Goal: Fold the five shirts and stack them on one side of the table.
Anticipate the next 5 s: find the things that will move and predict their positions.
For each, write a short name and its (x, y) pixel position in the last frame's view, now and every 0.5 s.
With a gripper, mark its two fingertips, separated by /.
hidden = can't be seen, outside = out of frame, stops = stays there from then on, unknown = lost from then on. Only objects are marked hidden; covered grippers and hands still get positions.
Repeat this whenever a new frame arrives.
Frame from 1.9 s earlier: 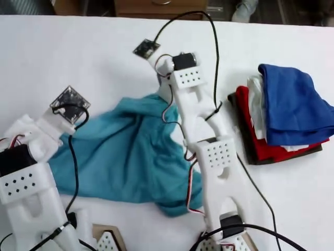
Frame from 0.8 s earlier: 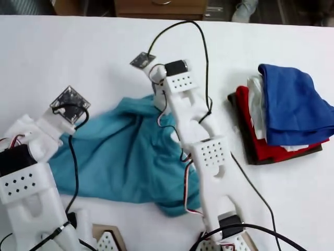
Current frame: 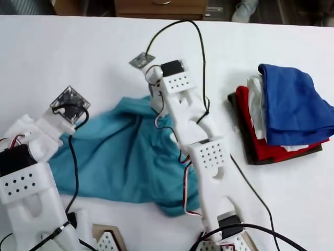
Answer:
teal T-shirt: (130, 157) (130, 157) (130, 157) (130, 157) (130, 157) (130, 156) (130, 155) (131, 146) (140, 130) (140, 149) (140, 150)
left gripper: (64, 137)/(67, 141) (64, 137)/(67, 141) (64, 137)/(67, 141) (64, 137)/(67, 141) (64, 137)/(67, 141) (63, 136)/(67, 140) (62, 134)/(65, 138) (58, 121)/(62, 125) (70, 104)/(73, 108) (72, 112)/(76, 116) (71, 120)/(74, 124)
right gripper: (159, 110)/(169, 105) (159, 110)/(163, 107) (159, 110)/(163, 107) (162, 108)/(166, 105) (162, 108)/(166, 105) (160, 104)/(164, 101) (158, 97)/(163, 94) (158, 73)/(163, 70) (164, 57)/(170, 53) (149, 100)/(154, 97) (150, 105)/(154, 101)

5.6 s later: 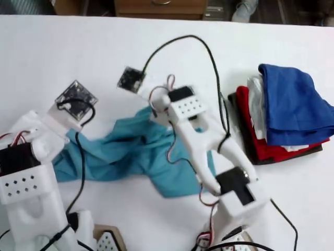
teal T-shirt: (141, 152) (141, 152) (141, 152) (141, 150) (141, 148) (143, 140) (152, 122) (168, 113) (177, 122) (173, 122) (159, 117)
left gripper: (69, 130)/(73, 134) (69, 130)/(73, 134) (69, 130)/(73, 134) (67, 128)/(71, 131) (65, 125)/(69, 129) (60, 108)/(64, 112) (45, 93)/(50, 97) (35, 108)/(41, 112) (36, 118)/(41, 122) (37, 120)/(43, 124) (50, 96)/(55, 100)
right gripper: (150, 111)/(154, 107) (150, 116)/(159, 110) (154, 120)/(159, 116) (157, 111)/(162, 107) (160, 102)/(164, 98) (172, 76)/(177, 72) (208, 29)/(217, 24) (243, 2)/(256, 0) (267, 10)/(281, 6) (251, 11)/(265, 5) (208, 11)/(217, 7)

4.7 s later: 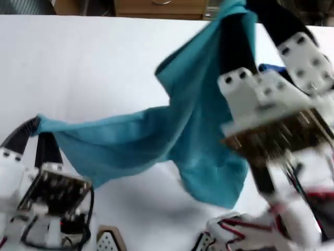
teal T-shirt: (169, 119) (153, 116) (152, 109) (151, 108) (151, 108) (151, 107) (151, 110) (153, 103) (160, 95) (166, 94) (166, 98)
left gripper: (39, 119)/(44, 123) (57, 81)/(62, 85) (85, 63)/(89, 66) (85, 67)/(89, 70) (81, 64)/(86, 68) (74, 68)/(78, 71) (76, 75)/(80, 78) (65, 68)/(70, 72) (35, 67)/(39, 71) (7, 81)/(12, 85) (4, 84)/(8, 88)
right gripper: (234, 8)/(247, 3) (190, 13)/(197, 9) (192, 13)/(197, 9) (196, 21)/(201, 17) (194, 24)/(199, 21) (195, 18)/(200, 15) (197, 24)/(202, 20) (202, 14)/(209, 12) (229, 0)/(239, 0) (268, 2)/(282, 1) (283, 7)/(298, 4)

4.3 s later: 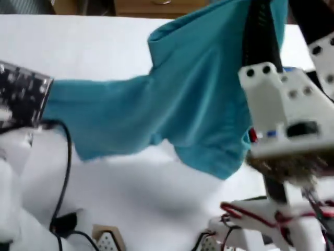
teal T-shirt: (166, 93) (166, 96) (166, 100) (169, 104) (180, 109) (175, 115) (168, 122) (163, 126) (164, 147) (160, 135) (155, 122)
left gripper: (8, 80)/(13, 84) (6, 83)/(10, 87) (3, 85)/(6, 89) (9, 100)/(13, 104) (30, 133)/(35, 137) (22, 131)/(25, 136) (6, 122)/(7, 126) (0, 118)/(0, 123) (0, 122)/(0, 126) (28, 90)/(31, 94) (54, 74)/(59, 78)
right gripper: (262, 0)/(276, 0) (277, 5)/(292, 3) (292, 10)/(308, 5) (295, 10)/(312, 5) (279, 4)/(297, 1) (280, 7)/(297, 3) (284, 12)/(300, 6) (294, 28)/(309, 21) (317, 74)/(326, 67) (268, 39)/(275, 37) (224, 15)/(232, 14)

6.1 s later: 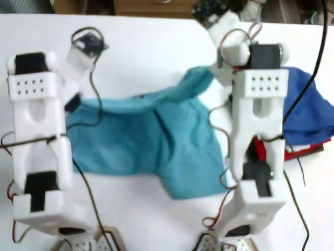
teal T-shirt: (151, 138) (154, 143) (153, 145) (150, 145) (148, 145) (147, 145) (147, 145) (147, 145) (146, 146) (145, 145) (142, 144)
left gripper: (78, 100)/(82, 103) (78, 130)/(82, 134) (79, 148)/(83, 152) (80, 157)/(84, 161) (83, 167)/(88, 170) (83, 165)/(87, 168) (76, 156)/(84, 160) (67, 147)/(82, 153) (70, 138)/(85, 144) (70, 127)/(86, 132) (62, 114)/(74, 118)
right gripper: (213, 70)/(218, 66) (213, 108)/(219, 105) (213, 140)/(218, 137) (213, 167)/(218, 164) (213, 185)/(218, 181) (216, 188)/(221, 185) (220, 189)/(228, 185) (219, 185)/(236, 178) (212, 152)/(229, 139) (215, 142)/(232, 127) (219, 144)/(237, 128)

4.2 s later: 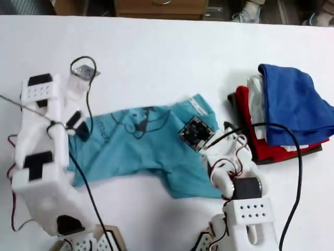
left gripper: (71, 135)/(87, 140) (70, 121)/(85, 127) (57, 110)/(66, 113) (68, 111)/(81, 116) (75, 112)/(90, 118) (75, 112)/(90, 118) (75, 112)/(90, 118) (74, 130)/(89, 136) (72, 147)/(88, 154) (70, 164)/(87, 173) (67, 164)/(83, 171)
right gripper: (210, 139)/(226, 123) (218, 144)/(236, 129) (219, 144)/(237, 128) (204, 117)/(221, 106) (185, 106)/(199, 98) (176, 112)/(189, 104) (194, 106)/(208, 99) (194, 104)/(208, 97) (193, 101)/(209, 94) (193, 98)/(209, 91) (193, 98)/(209, 91)

